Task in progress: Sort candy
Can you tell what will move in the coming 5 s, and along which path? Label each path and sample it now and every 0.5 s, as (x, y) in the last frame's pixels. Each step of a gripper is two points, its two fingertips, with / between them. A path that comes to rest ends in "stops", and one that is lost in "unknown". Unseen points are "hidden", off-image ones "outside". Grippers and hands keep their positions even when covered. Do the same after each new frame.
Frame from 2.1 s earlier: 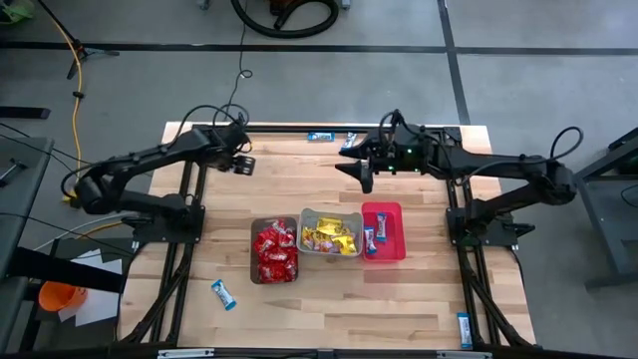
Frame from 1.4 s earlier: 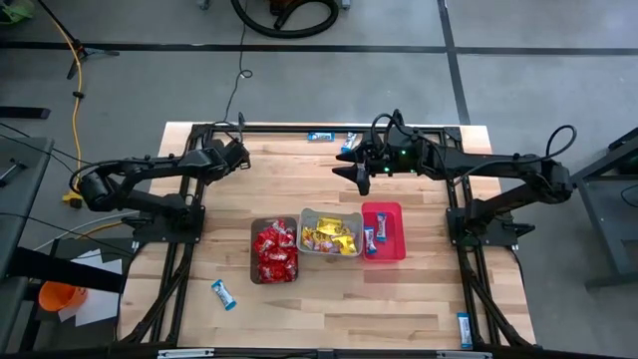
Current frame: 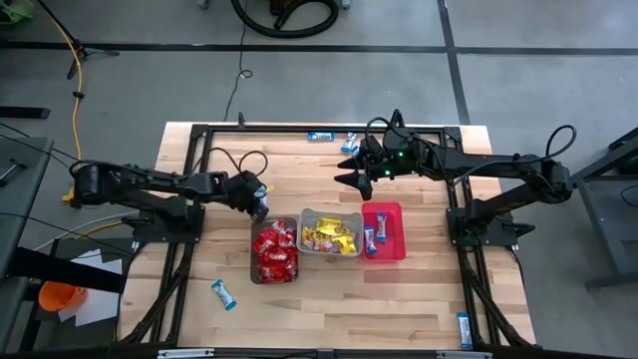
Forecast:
blue wrapped candy bar: (262, 196) (259, 204) (259, 204) (259, 204) (262, 204) (267, 202) (282, 173) (304, 182) (346, 203) (387, 223) (390, 243)
robot's left gripper: (261, 208)/(261, 208) (261, 195)/(262, 196) (260, 198)/(262, 211) (261, 192)/(256, 205) (258, 198)/(250, 211) (255, 201)/(254, 203) (280, 175)/(280, 175) (305, 184)/(305, 184) (350, 201)/(350, 201) (390, 220)/(390, 224) (381, 212)/(382, 225)
robot's right gripper: (335, 178)/(338, 167) (335, 178)/(338, 167) (336, 179)/(339, 168) (336, 179)/(339, 169) (337, 181)/(341, 170) (338, 182)/(341, 171) (336, 186)/(338, 175) (337, 189)/(338, 178) (353, 159)/(354, 147) (356, 151)/(358, 140) (356, 152)/(358, 140)

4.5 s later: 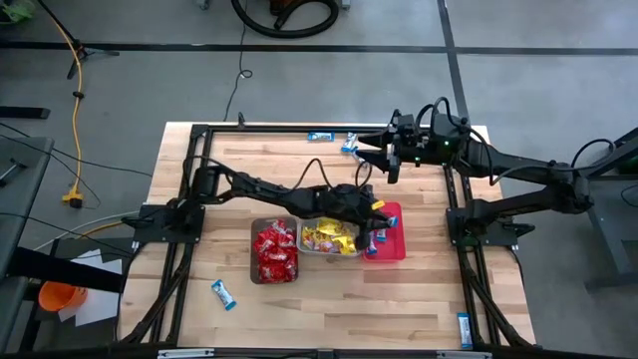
blue wrapped candy bar: (390, 224) (390, 243) stops
blue wrapped candy bar: (465, 330) (465, 330) (465, 330) (465, 330) (465, 330) (465, 330) (465, 330) (465, 330) (465, 330) (465, 330) (448, 312)
robot's left gripper: (390, 221)/(390, 225) (378, 209)/(379, 222) (325, 159)/(327, 171) (303, 180)/(305, 192) (303, 180)/(305, 194) (303, 180)/(305, 193) (302, 175)/(305, 185) (302, 175)/(305, 185) (302, 175)/(305, 185) (301, 173)/(305, 183) (301, 169)/(305, 179)
robot's right gripper: (356, 151)/(358, 140) (356, 152)/(358, 140) (361, 154)/(363, 141) (352, 172)/(355, 159) (346, 189)/(349, 176) (352, 201)/(355, 190) (407, 271)/(409, 258) (437, 315)/(446, 302) (457, 337)/(463, 322) (464, 336)/(468, 321) (445, 310)/(446, 308)

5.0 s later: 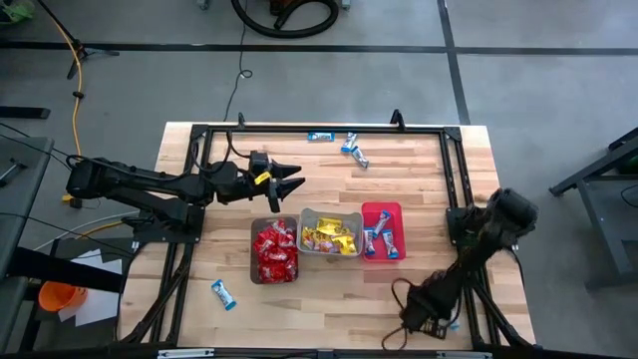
blue wrapped candy bar: (452, 316) (397, 253) (384, 239) (382, 236) (380, 242) stops
robot's left gripper: (301, 169)/(305, 179) (301, 168)/(304, 178) (302, 171)/(305, 179) (302, 171)/(305, 179) (302, 171)/(305, 180) (305, 186)/(305, 198) (298, 181)/(296, 195) (290, 180)/(289, 193) (283, 219)/(280, 232) (222, 284)/(215, 299) (223, 287)/(215, 299)
robot's right gripper: (448, 312)/(449, 311) (383, 255)/(383, 255) (391, 227)/(391, 227) (382, 232)/(382, 232) (385, 229)/(388, 222) (371, 203)/(374, 190) (346, 208)/(349, 190) (343, 202)/(346, 184) stops

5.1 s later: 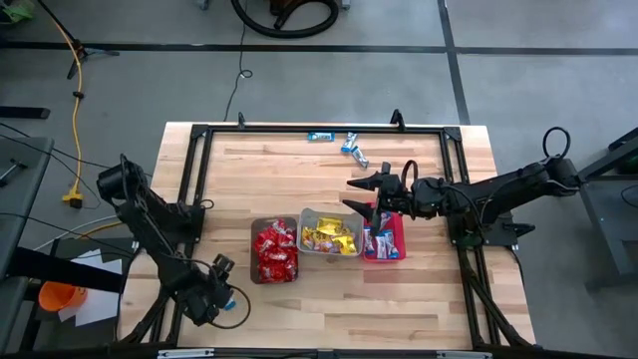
blue wrapped candy bar: (223, 294) (222, 301) (248, 263) (280, 213) (296, 197) (303, 201) (343, 219) (371, 237) (378, 251) stops
robot's left gripper: (223, 284)/(215, 295) (221, 288)/(215, 297) (230, 288)/(230, 288) (281, 202)/(281, 202) (294, 200)/(294, 200) (294, 200)/(294, 200) (335, 221)/(335, 221) (375, 229)/(375, 230) (368, 221)/(369, 232) (306, 183)/(309, 193) (286, 189)/(287, 199)
robot's right gripper: (343, 200)/(347, 183) (343, 202)/(347, 186) (343, 203)/(347, 187) (343, 205)/(345, 188) (343, 207)/(343, 190) (342, 207)/(343, 190) (358, 189)/(357, 170) (358, 190)/(357, 172) (361, 189)/(360, 170) (358, 197)/(358, 178) (340, 212)/(342, 195)

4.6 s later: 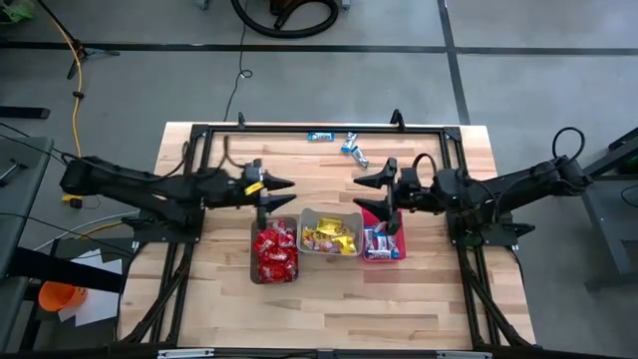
blue wrapped candy bar: (360, 157) (360, 157) (360, 157) (360, 157) (359, 155) (352, 149) (346, 169) (346, 203) (349, 212) (363, 216) (379, 225)
robot's left gripper: (296, 185)/(297, 195) (286, 189)/(287, 199) (287, 190)/(287, 201) (286, 185)/(287, 195) (285, 181)/(287, 191) (267, 166)/(269, 176) (267, 173)/(268, 185) (292, 197)/(293, 208) (302, 209)/(302, 220) stops
robot's right gripper: (354, 199)/(355, 181) (339, 212)/(342, 195) (348, 182)/(359, 174) (359, 164)/(370, 157) (360, 169)/(370, 162) (363, 155)/(364, 154) (353, 174)/(353, 174) (352, 214)/(353, 213) (352, 221)/(352, 221) (372, 219)/(372, 218) (385, 232)/(387, 231)

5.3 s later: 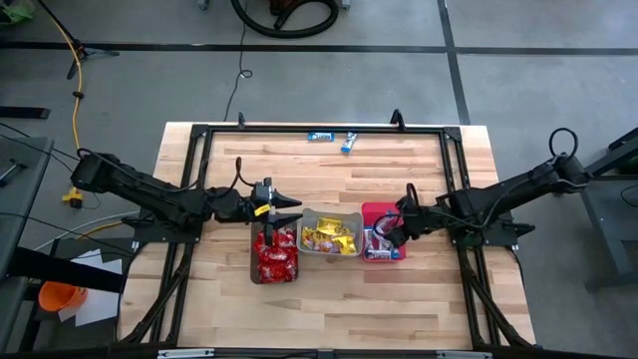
robot's left gripper: (302, 205)/(302, 215) (297, 197)/(298, 207) (296, 195)/(296, 205) (307, 194)/(309, 204) (327, 161)/(334, 166) (347, 144)/(355, 149) (354, 152)/(358, 157) (313, 170)/(313, 170) (285, 161)/(285, 161) (284, 169)/(284, 169) (284, 175)/(284, 175)
robot's right gripper: (384, 237)/(391, 233) (362, 214)/(365, 202) (356, 206)/(359, 192) (357, 205)/(359, 191) (369, 170)/(376, 158) (376, 151)/(385, 142) (380, 144)/(389, 134) (386, 141)/(389, 139) (353, 142)/(353, 142) (347, 146)/(347, 146) (351, 174)/(351, 174)

